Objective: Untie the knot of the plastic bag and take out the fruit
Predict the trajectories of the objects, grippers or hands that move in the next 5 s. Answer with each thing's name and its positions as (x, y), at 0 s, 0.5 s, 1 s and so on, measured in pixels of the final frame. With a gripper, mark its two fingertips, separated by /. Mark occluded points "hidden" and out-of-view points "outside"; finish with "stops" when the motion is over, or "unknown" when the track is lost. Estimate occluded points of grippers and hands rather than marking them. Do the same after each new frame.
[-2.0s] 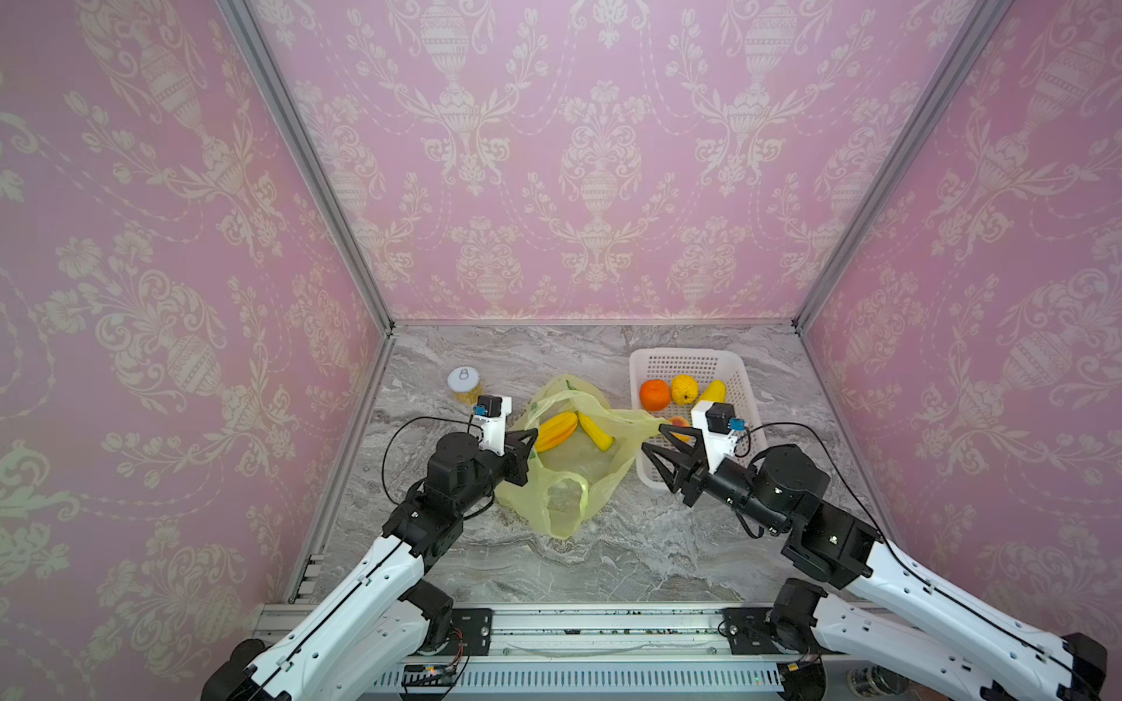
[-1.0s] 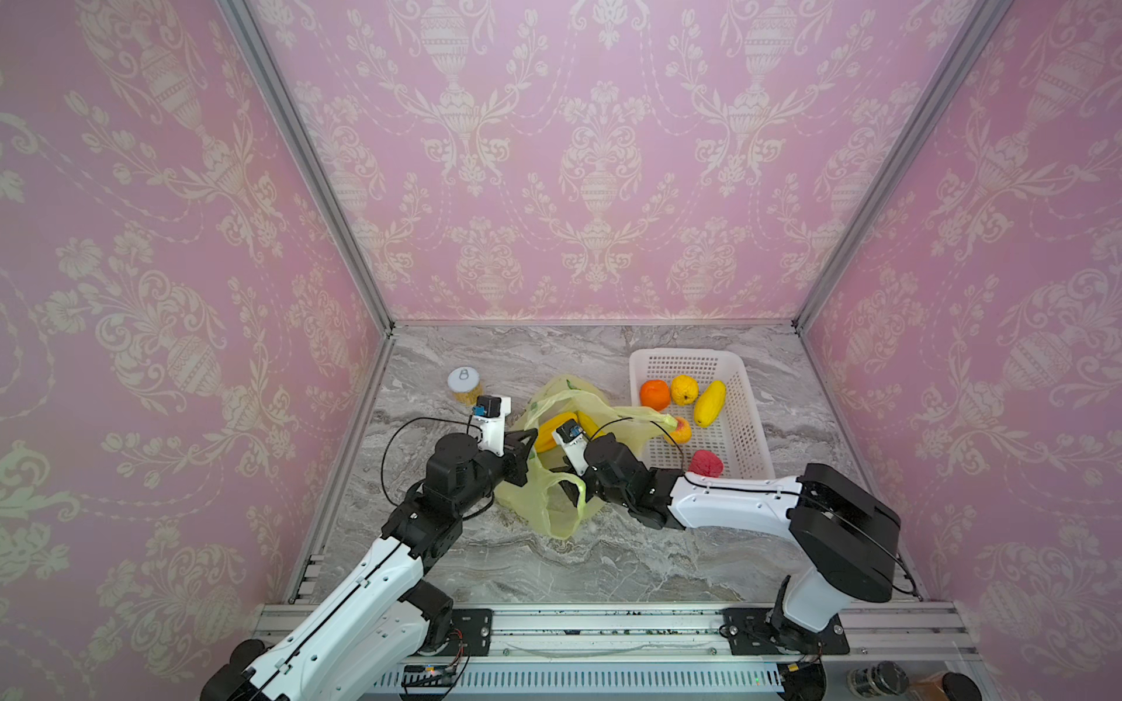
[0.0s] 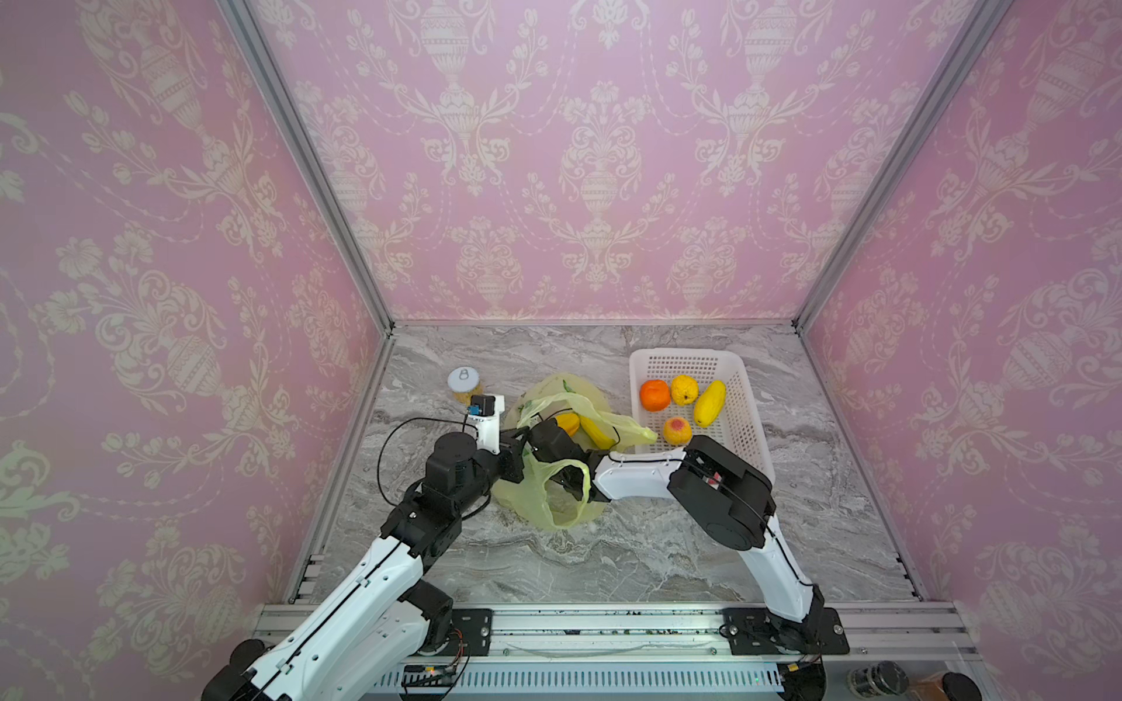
round green fruit: hidden (543, 440) (603, 434) (691, 415) (670, 438) (659, 446) (657, 447) (659, 445) stops
robot's right gripper: (503, 451)/(520, 443) (530, 450)/(546, 442) (592, 439)/(609, 428) (682, 415)/(703, 413) (669, 428)/(687, 429) (649, 431)/(666, 432) (646, 420)/(680, 422) (666, 424)/(690, 419) (575, 462)/(589, 449) (559, 452)/(572, 443) (554, 436)/(582, 423)

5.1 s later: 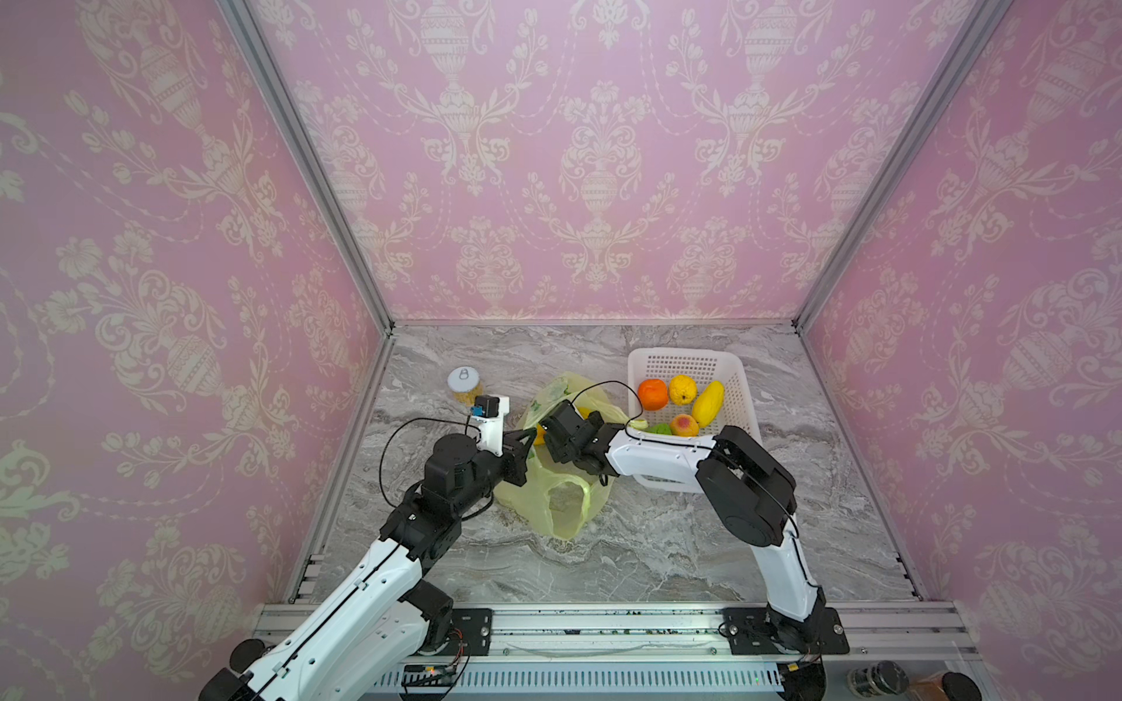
yellow-green plastic bag: (564, 454) (566, 447) (568, 445) (568, 445) (561, 452) (547, 466) (547, 473) (543, 472) stops
oblong orange papaya: (552, 429) (554, 422) (556, 417) (556, 417) (552, 436) (558, 447) hidden hidden (553, 452) (594, 431) (657, 414)
oblong yellow fruit: (589, 421) (591, 408) (589, 410) (587, 408) (570, 429) (566, 442) hidden (566, 447) hidden hidden (556, 445)
robot's left gripper: (535, 431)/(536, 432) (535, 432)/(536, 432) (535, 432)/(536, 432) (535, 432)/(536, 432) (542, 409)/(543, 409) (553, 435)/(554, 436) (550, 443)/(551, 443) (548, 440)/(548, 441) (544, 438)/(545, 439) stops
robot's right gripper: (556, 436)/(588, 421) (558, 433)/(576, 425) (575, 432)/(582, 429) (578, 433)/(589, 429) (553, 447)/(582, 436) (544, 461)/(579, 444) (513, 480)/(546, 460) (518, 483)/(540, 471) (533, 465)/(547, 457) (559, 466)/(571, 457) (659, 431)/(674, 425)

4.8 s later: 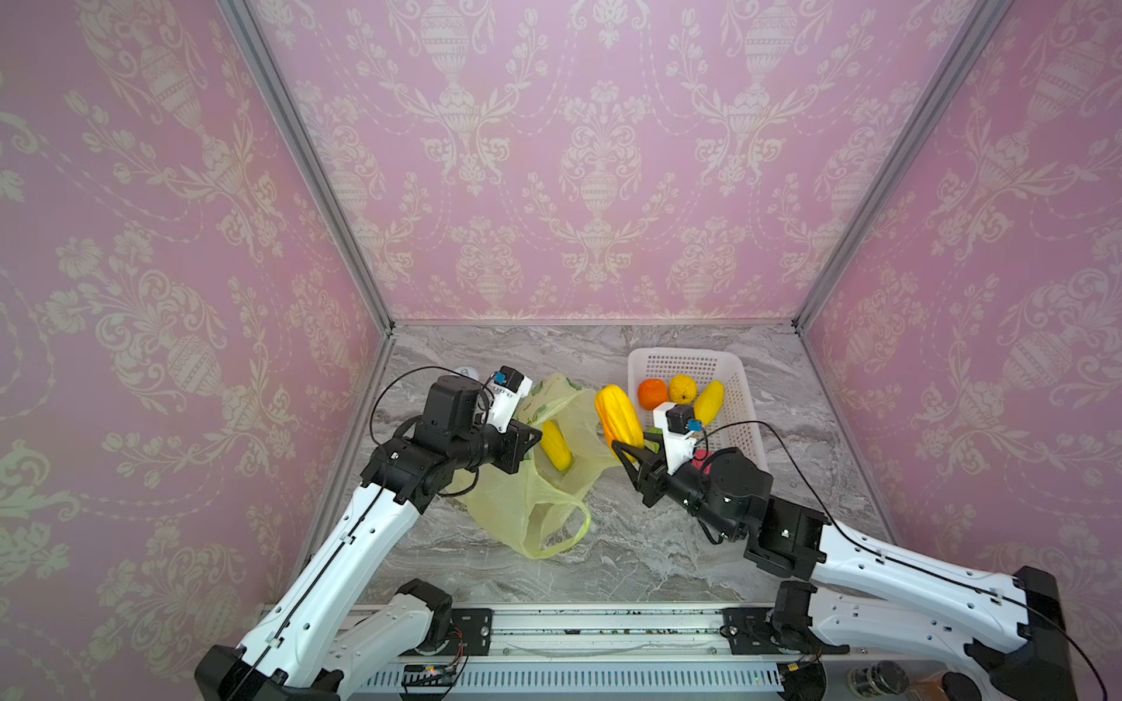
oblong orange papaya: (619, 419) (715, 407) (721, 436) (714, 446) stops
pinkish-red fruit: (703, 466) (703, 466) (692, 463) (682, 468) (678, 470) (680, 471) (680, 471) (680, 471) (680, 471) hidden hidden
robot's right gripper: (614, 443)/(627, 434) (702, 423)/(718, 424) (712, 446)/(726, 450) (708, 440)/(739, 450) (650, 455)/(673, 444) (561, 475)/(575, 462) (537, 473)/(547, 465) (542, 474)/(552, 466) (537, 454)/(550, 446) (540, 441)/(564, 431) (554, 442)/(569, 436)

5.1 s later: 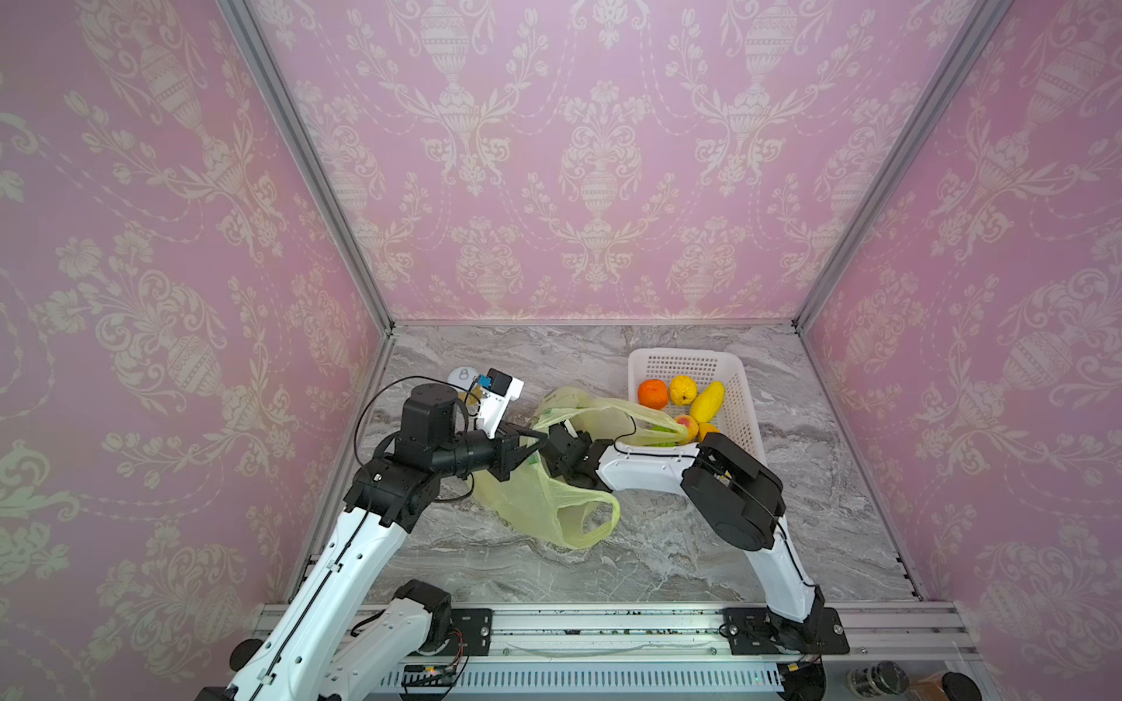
yellow-green plastic bag: (556, 468) (557, 461) (555, 456) (552, 443) (554, 423) (562, 415) (567, 409) (558, 408) stops
oblong yellow fruit: hidden (579, 435) (576, 443) (616, 444) (686, 434) (696, 451) (701, 463) (693, 459) (696, 459) (694, 459) (677, 455)
pinkish-red fruit: hidden hidden hidden (680, 471) (679, 471) (677, 471) (672, 471) (662, 471) (661, 470) (658, 469) (640, 465)
robot's left gripper: (545, 438)/(546, 438) (535, 438)/(535, 438) (530, 435)/(531, 435) (521, 417)/(522, 417) (523, 405)/(524, 405) (550, 406)/(552, 406) (535, 405)/(569, 406) (487, 385)/(530, 385) (409, 434)/(456, 417) (414, 431)/(458, 422) (418, 423)/(462, 416)
robot's right gripper: (556, 444)/(571, 439) (563, 437)/(578, 431) (556, 450)/(568, 442) (595, 443)/(606, 433) (684, 432)/(698, 430) (692, 448)/(706, 449) (689, 450)/(712, 454) (691, 433)/(728, 441) (788, 392)/(832, 420) (776, 443)/(818, 467) (750, 417)/(789, 433)

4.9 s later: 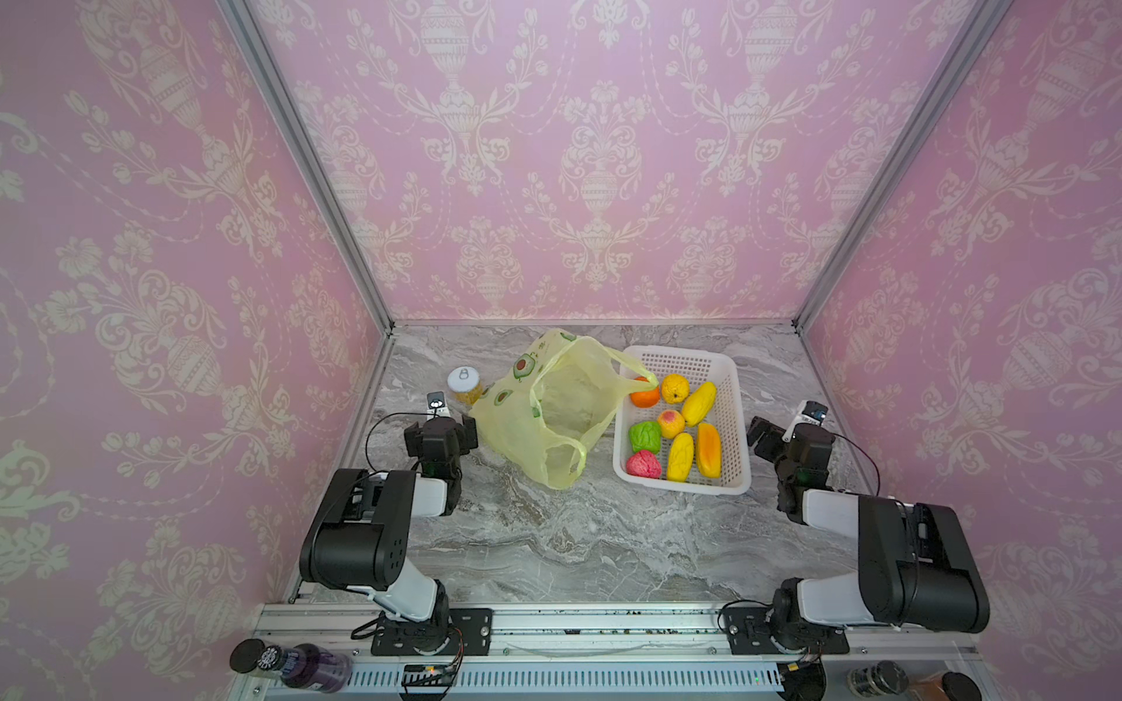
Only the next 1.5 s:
white plastic basket: (680, 419) (666, 417) (653, 417) (650, 417)
round green fruit: (645, 436) (633, 433) (620, 430) (617, 429)
oblong orange papaya: (708, 450) (694, 450) (683, 452) (680, 452)
oblong yellow fruit: (680, 456) (663, 454) (648, 454) (649, 454)
small peach: (670, 422) (659, 421) (649, 421) (647, 422)
pinkish-red fruit: (643, 466) (628, 461) (613, 458) (610, 457)
robot's right gripper: (755, 419)/(794, 436) (738, 408)/(776, 417) (719, 419)/(758, 422) (718, 415)/(757, 416)

